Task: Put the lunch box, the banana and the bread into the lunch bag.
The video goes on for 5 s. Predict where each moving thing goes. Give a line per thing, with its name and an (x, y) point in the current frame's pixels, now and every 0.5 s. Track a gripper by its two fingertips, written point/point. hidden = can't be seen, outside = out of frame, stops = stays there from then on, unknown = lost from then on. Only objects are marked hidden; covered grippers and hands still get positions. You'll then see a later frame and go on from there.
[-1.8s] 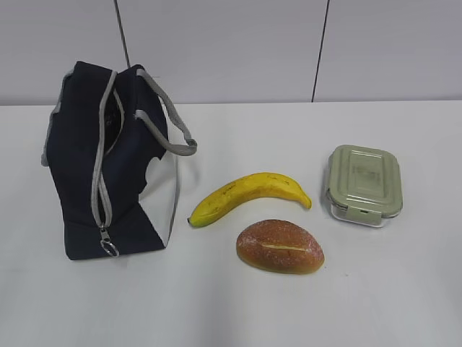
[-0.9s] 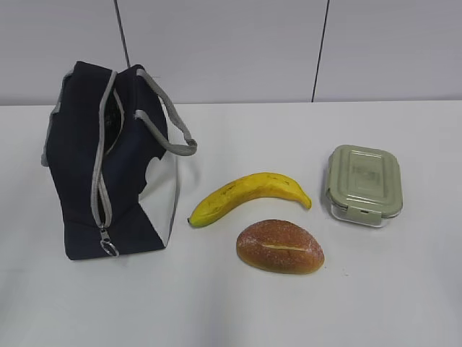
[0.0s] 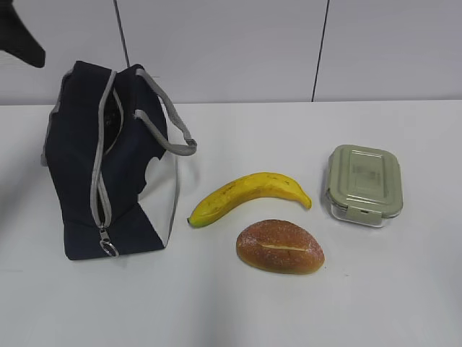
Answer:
robot's left gripper: outside/(38, 61) (53, 101)/(85, 87) (66, 101)/(81, 94) (80, 96)/(80, 96) (81, 100)/(81, 100) stops
robot's right gripper: outside outside outside outside outside outside outside (456, 185)/outside (405, 164)/(444, 171) (408, 166)/(435, 177) (390, 184)/(411, 197)

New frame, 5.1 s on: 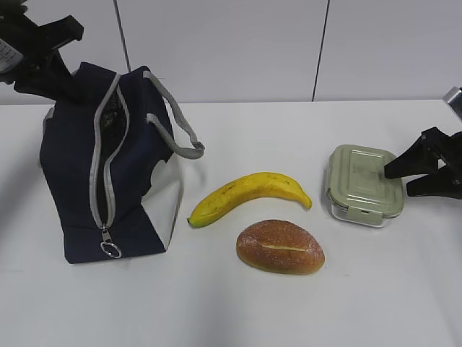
navy lunch bag: (113, 164) (113, 164) (113, 164) (114, 163) (114, 163) (118, 160) (125, 157) (130, 155) stops
green-lidded lunch box: (364, 185) (363, 185) (361, 186) (361, 183) (359, 176) (330, 139) (275, 109) (218, 105) (182, 107) (156, 121) (141, 151)
robot's left gripper: (83, 101)/(83, 101) (83, 100)/(83, 100) (83, 100)/(83, 100) (84, 99)/(84, 99) (84, 99)/(84, 99) (89, 96)/(89, 96) (100, 85)/(100, 85) (101, 84)/(101, 84) (103, 84)/(103, 84) (101, 86)/(101, 86) (101, 87)/(101, 87)
robot's right gripper: (386, 182)/(406, 196) (376, 188)/(391, 201) (375, 186)/(387, 197) (375, 181)/(386, 192) (374, 178)/(384, 189) (349, 145)/(360, 156) (274, 42)/(286, 59) (199, 24)/(216, 44) (192, 93)/(213, 102) (157, 105)/(182, 110) (125, 140)/(151, 143)

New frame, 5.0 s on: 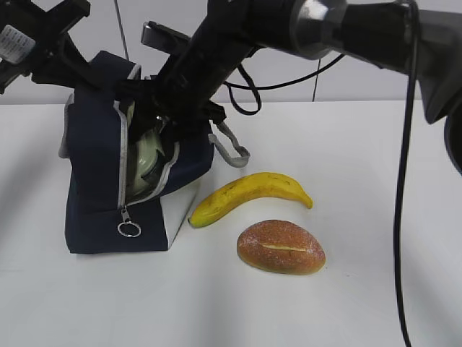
navy lunch bag: (132, 155) (129, 156) (127, 158) (118, 163) (116, 164) stops
green-lidded lunch box: (142, 150) (135, 163) (133, 175) (121, 182) (119, 183) stops
yellow banana: (249, 195) (249, 195) (249, 195) (249, 195) (249, 195) (249, 195) (249, 195) (249, 195) (249, 195) (252, 184) (258, 159)
robot's left gripper: (101, 87)/(101, 87) (99, 89)/(99, 89) (96, 92)/(96, 92) (87, 102)/(87, 102) (86, 103)/(86, 103) (86, 104)/(86, 104) (86, 105)/(86, 105) (86, 106)/(86, 106) (85, 106)/(85, 106) stops
robot's right gripper: (129, 138)/(154, 141) (113, 140)/(146, 144) (145, 107)/(177, 103) (166, 66)/(200, 59) (220, 90)/(255, 79) (239, 145)/(273, 134) (239, 161)/(275, 167) (226, 153)/(254, 170) (224, 173)/(253, 192) (232, 180)/(258, 199) (234, 183)/(249, 194)

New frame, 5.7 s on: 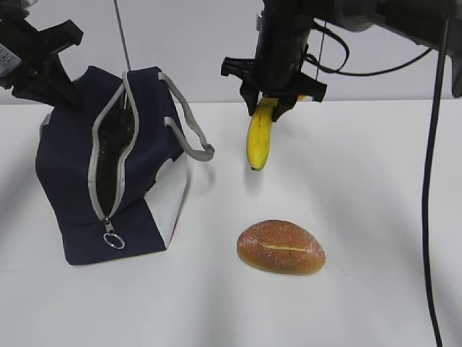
yellow banana: (266, 126) (211, 110) (156, 94) (129, 108) (120, 126) (113, 140) stops
brown bread roll: (280, 247) (280, 247) (280, 247) (280, 247) (280, 247) (280, 247) (280, 247) (280, 247) (280, 247) (281, 248) (267, 208)
robot's right gripper: (252, 113)/(272, 117) (193, 51)/(215, 56) (108, 45)/(132, 56) (101, 89)/(128, 96) (90, 93)/(134, 101) (126, 55)/(171, 56) (238, 157)/(272, 134) (299, 250)/(318, 212) (284, 262)/(294, 223) (276, 273)/(284, 234) (278, 270)/(283, 241)

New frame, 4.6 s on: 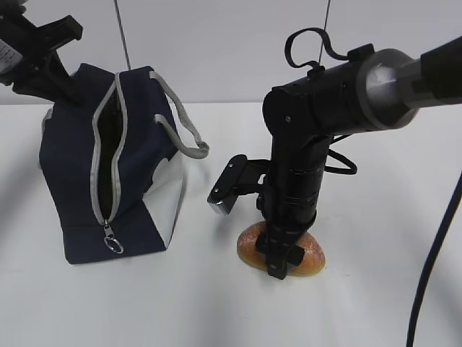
navy lunch bag: (113, 164) (113, 164) (114, 164) (114, 164) (117, 163) (120, 163) (117, 163) (117, 163) (118, 162) (151, 144) (195, 129)
green-lidded lunch box: (115, 184) (115, 184) (115, 184) (115, 184) (118, 183) (126, 178) (122, 180) (119, 182) (120, 181) (156, 165) (201, 151)
brown bread roll: (281, 248) (262, 193) (229, 145) (153, 121) (122, 124) (126, 151) (128, 153) (130, 152) (131, 150) (161, 137) (201, 124)
robot's left gripper: (81, 102)/(81, 102) (81, 102)/(81, 102) (82, 102)/(82, 102) (85, 100)/(85, 100) (85, 101)/(85, 101) (86, 100)/(86, 100) (86, 101)/(86, 101) (86, 101)/(86, 101) (86, 101)/(86, 101) (113, 77)/(113, 77) (167, 68)/(167, 68)
robot's right gripper: (277, 279)/(284, 241) (275, 252)/(281, 225) (212, 142)/(232, 125) (118, 113)/(150, 111) (100, 124)/(131, 127) (114, 135)/(157, 131) (131, 102)/(164, 95) (159, 102)/(191, 95) (168, 117)/(169, 116) (189, 95)/(189, 95) (231, 63)/(232, 63)

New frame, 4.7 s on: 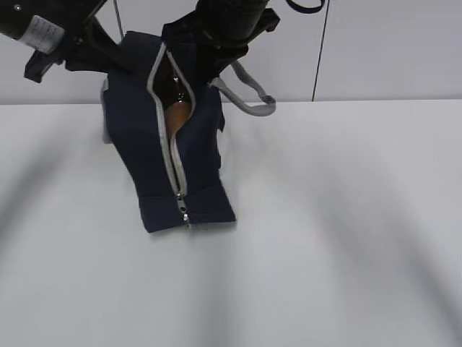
navy lunch bag: (170, 133) (209, 127) (217, 131) (220, 134) (226, 135) stops
green-lidded lunch box: (178, 155) (215, 148) (222, 151) (222, 154) stops
brown bread roll: (179, 129) (213, 121) (224, 124) (223, 126) hidden hidden hidden hidden hidden hidden hidden
robot's left gripper: (135, 69)/(135, 69) (177, 71)/(177, 71) (184, 69)/(184, 69) (180, 82)/(187, 74) (140, 88)/(159, 67) (92, 75)/(115, 58) (102, 75)/(125, 60) (103, 76)/(125, 61) (98, 79)/(121, 65) stops
robot's right gripper: (204, 77)/(204, 77) (238, 62)/(238, 61) (245, 91)/(246, 91) (241, 92)/(249, 89) (233, 58)/(263, 49) (230, 34)/(262, 25) (256, 80)/(283, 67) (247, 131)/(272, 111) (258, 186)/(284, 167) (259, 213)/(283, 195) (236, 237)/(258, 217)

